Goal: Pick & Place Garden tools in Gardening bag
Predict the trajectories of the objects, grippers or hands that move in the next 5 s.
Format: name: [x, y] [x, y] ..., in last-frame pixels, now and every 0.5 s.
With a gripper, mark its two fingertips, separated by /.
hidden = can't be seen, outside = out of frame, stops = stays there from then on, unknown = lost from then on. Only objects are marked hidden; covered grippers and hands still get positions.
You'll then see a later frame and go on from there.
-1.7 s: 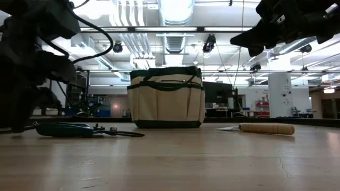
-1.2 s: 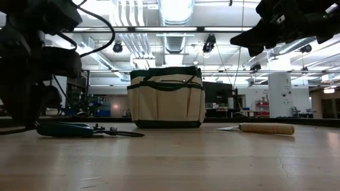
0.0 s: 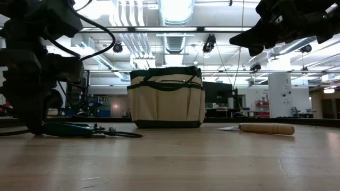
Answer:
green-handled pruning shears: [88, 130] [89, 131] [107, 109] [125, 90] [128, 73] [128, 66] [130, 67] [133, 67] [134, 64] [133, 66] [133, 70]
robot's left gripper: [42, 143]/[39, 143] [48, 129]/[48, 129] [88, 80]/[88, 80] [111, 53]/[111, 53] [119, 38]/[120, 38] [121, 28]/[121, 28] [126, 22]/[126, 21] [130, 31]/[130, 30] [130, 31]/[131, 30] [121, 32]/[121, 32] [125, 34]/[125, 34]
robot's right gripper: [229, 42]/[229, 42] [229, 42]/[229, 42] [229, 42]/[229, 42] [229, 42]/[229, 42] [229, 42]/[229, 42] [229, 42]/[229, 42] [229, 42]/[229, 42] [230, 45]/[230, 45] [231, 47]/[231, 48] [232, 50]/[232, 50] [230, 46]/[230, 46]

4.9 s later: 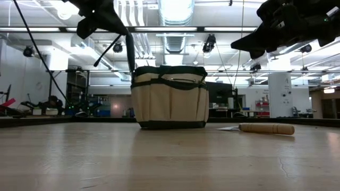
green-handled pruning shears: [132, 67] [134, 80] [134, 88] [130, 92] [133, 90] [135, 88] stops
robot's left gripper: [124, 31]/[125, 31] [127, 47]/[127, 46] [124, 60]/[124, 60] [117, 69]/[117, 69] [124, 66]/[125, 65] [125, 65]/[127, 60] [127, 54]/[128, 42] [143, 20]/[140, 2] [174, 16]/outside outside outside
robot's right gripper: [231, 47]/[231, 47] [230, 46]/[230, 46] [230, 46]/[230, 46] [230, 46]/[230, 46] [230, 46]/[230, 46] [231, 46]/[231, 47] [232, 51]/[232, 51] [244, 69]/[244, 69] [261, 84]/[260, 89] [253, 96]/[253, 102] [248, 122]/[250, 124]

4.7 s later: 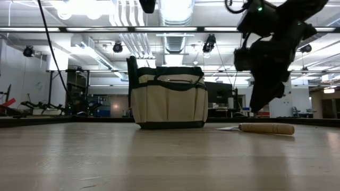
wooden-handled trowel: [256, 129] [257, 128] [254, 119] [251, 67] [256, 6] [257, 3] [253, 3] [252, 3] [225, 4] [208, 23] [191, 41]
robot's left gripper: outside outside outside outside outside outside outside outside outside [184, 16]/[185, 16] [183, 22]/[183, 22]
robot's right gripper: [253, 108]/[254, 112] [251, 133]/[253, 133] [253, 129]/[252, 129] [254, 78]/[252, 81] outside outside outside outside outside/[221, 4] [222, 30]/[219, 36] [221, 34]/[219, 39]

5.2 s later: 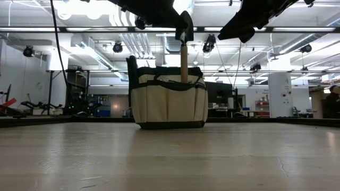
wooden-handled trowel: [184, 49] [180, 61] [178, 71] [184, 79] [192, 83] stops
robot's left gripper: [183, 22]/[183, 22] [179, 33]/[180, 33] [180, 47]/[181, 47] [175, 55]/[178, 54] [177, 41]/[182, 37] [115, 63]/[113, 54] [43, 93]/[30, 89] [7, 118]/outside [3, 125]/outside outside outside
robot's right gripper: [221, 35]/[219, 38] [221, 35]/[220, 38] [219, 33]/[218, 36] [219, 33]/[218, 36] [220, 36]/[219, 39] [222, 49]/[221, 51] [219, 42]/[217, 44] stops

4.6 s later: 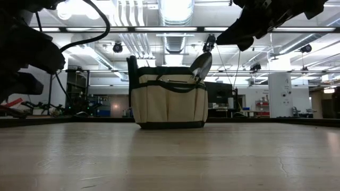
wide wooden-handled trowel: hidden [5, 127] [6, 128] [8, 130] [11, 134] [13, 137] [13, 136] [13, 136] [14, 135] [23, 132] [58, 117]
robot's left gripper: outside outside outside outside [31, 122]/[30, 122] outside outside outside outside outside [31, 113]/[31, 113]
robot's right gripper: [218, 41]/[217, 43] [218, 41]/[217, 43] [217, 40]/[216, 42] [217, 39]/[216, 41] [216, 39]/[216, 41] [216, 39]/[216, 41] [221, 50]/[220, 51] [215, 39]/[214, 40] stops

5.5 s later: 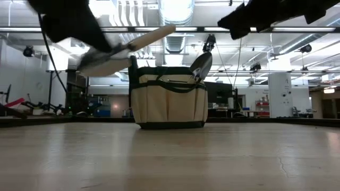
wide wooden-handled trowel: [123, 51] [171, 22] hidden hidden hidden hidden hidden hidden hidden hidden hidden
robot's left gripper: [113, 49]/[113, 48] [165, 14]/[165, 14] outside outside outside outside outside outside outside outside outside
robot's right gripper: [221, 24]/[219, 26] outside outside outside outside outside outside outside outside outside outside

